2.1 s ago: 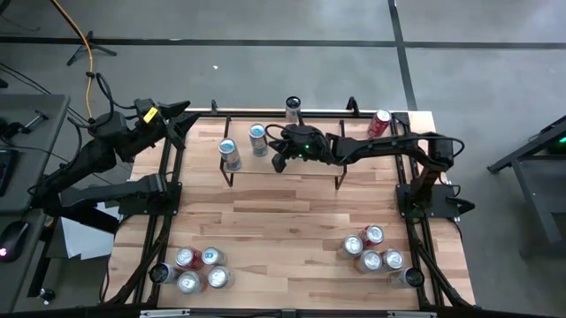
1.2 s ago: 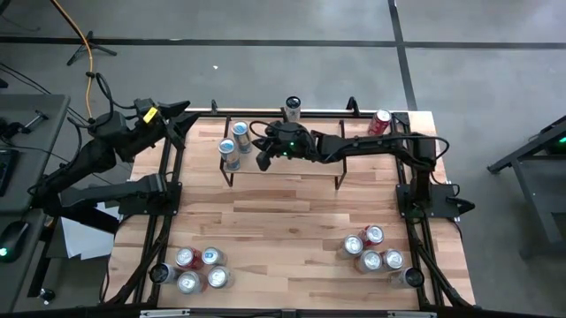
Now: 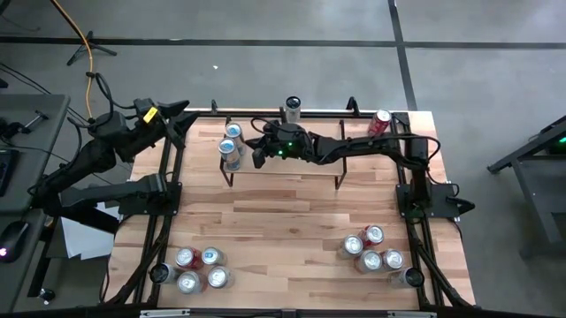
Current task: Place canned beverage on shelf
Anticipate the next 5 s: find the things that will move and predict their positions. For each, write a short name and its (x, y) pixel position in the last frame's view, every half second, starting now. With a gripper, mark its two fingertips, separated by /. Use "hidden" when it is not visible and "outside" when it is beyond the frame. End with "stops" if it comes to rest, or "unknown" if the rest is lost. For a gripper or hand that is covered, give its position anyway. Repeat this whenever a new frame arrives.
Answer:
robot's left gripper: (191, 102)/(198, 110) (191, 102)/(198, 109) (190, 101)/(197, 107) (190, 101)/(197, 107) (191, 103)/(198, 110) (193, 106)/(200, 114) (193, 105)/(200, 114) (192, 105)/(200, 114) (199, 118)/(203, 128) (196, 134)/(194, 144) (224, 157)/(218, 167)
robot's right gripper: (246, 142)/(246, 142) (250, 133)/(250, 133) (247, 134)/(247, 134) (241, 128)/(241, 128) (256, 122)/(256, 122) (308, 149)/(308, 149) (340, 180)/(340, 180) (343, 172)/(343, 172) (313, 163)/(313, 162) (312, 147)/(312, 147) (313, 153)/(313, 153)

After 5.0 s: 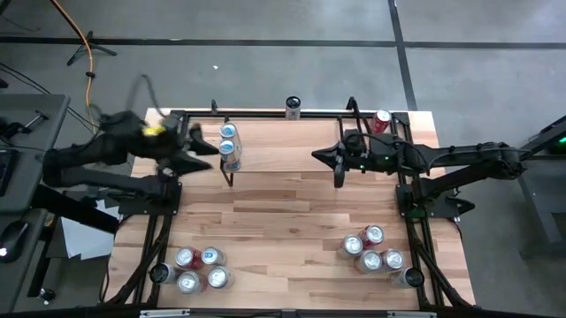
silver can with blue-marked lid: (214, 257) (214, 257) (214, 257) (214, 257) (214, 257) hidden hidden hidden (254, 204) (275, 147) (273, 139)
robot's left gripper: (224, 157)/(218, 167) (227, 244)/(226, 254) (207, 252)/(207, 268) (210, 240)/(205, 265) (212, 241)/(207, 264) (213, 240)/(208, 262) (217, 242)/(211, 262) (213, 245)/(210, 255) (252, 182)/(253, 193) (264, 132)/(268, 141) (269, 132)/(272, 142)

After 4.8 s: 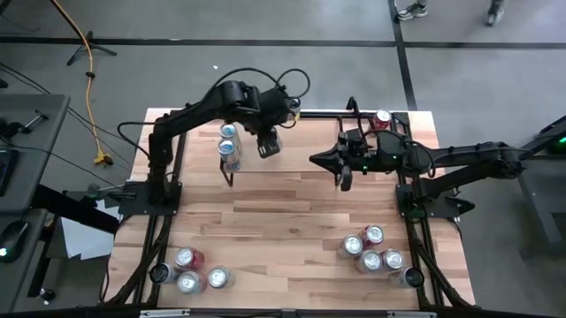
robot's left gripper: (267, 128)/(271, 137) (267, 128)/(271, 138) (267, 129)/(272, 139) (266, 126)/(272, 139) (264, 116)/(268, 134) (264, 103)/(266, 123) (268, 111)/(271, 129) (271, 121)/(270, 140) (273, 124)/(271, 142) (274, 124)/(272, 139) (267, 112)/(272, 121)
robot's right gripper: (309, 156)/(309, 156) (310, 149)/(310, 149) (310, 149)/(310, 149) (310, 149)/(310, 149) (310, 149)/(310, 149) (306, 144)/(306, 144) stops

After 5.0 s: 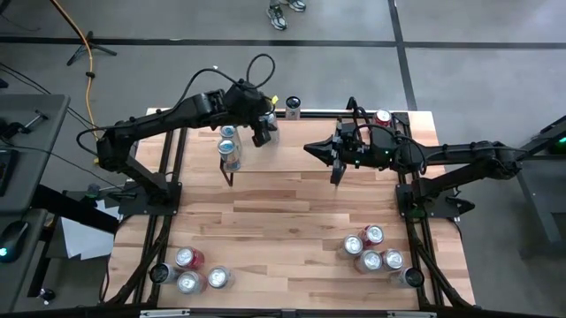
robot's left gripper: (267, 112)/(272, 121) (261, 116)/(267, 125) (264, 116)/(269, 128) (263, 117)/(269, 128) (262, 117)/(269, 129) (266, 107)/(274, 124) (265, 102)/(270, 121) (269, 103)/(266, 120) (267, 111)/(266, 128) (268, 117)/(264, 133) (269, 119)/(265, 136)

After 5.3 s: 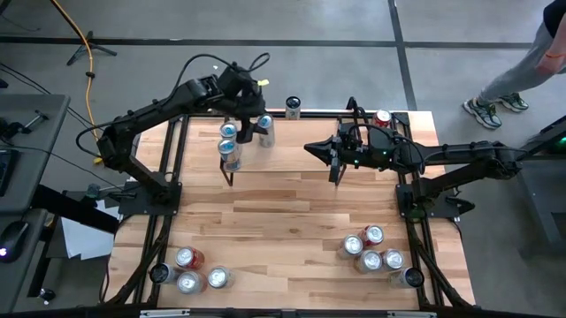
silver can with blue-marked lid: (266, 131) (256, 117) (238, 114) (237, 123) (234, 125) stops
robot's left gripper: (267, 115)/(266, 127) (250, 100)/(254, 108) (226, 98)/(233, 102) (224, 107)/(232, 111) (223, 111)/(231, 115) (222, 110)/(230, 114) (221, 110)/(234, 116) (220, 105)/(234, 110) (226, 100)/(232, 108) (233, 181)/(233, 181) (226, 176)/(226, 176)

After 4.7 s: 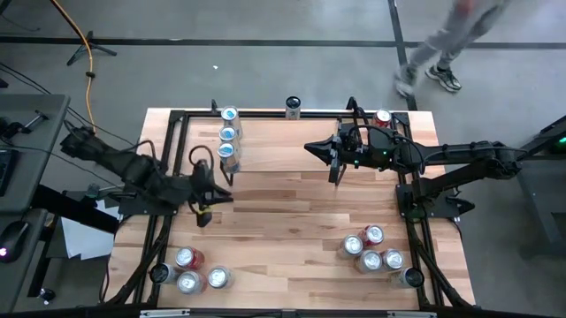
robot's left gripper: (231, 194)/(231, 194) (228, 170)/(228, 170) (231, 163)/(231, 163) (230, 158)/(230, 158) (220, 149)/(220, 149) (215, 138)/(215, 138) (211, 129)/(211, 129) (201, 125)/(201, 125) stops
robot's right gripper: (305, 145)/(305, 145) (305, 143)/(305, 143) (305, 143)/(305, 143) (305, 143)/(305, 143) (305, 145)/(305, 145) (305, 145)/(305, 145) (296, 129)/(303, 119) (291, 82)/(309, 82) (287, 99)/(304, 100) (283, 105)/(300, 105) (289, 105)/(301, 105)

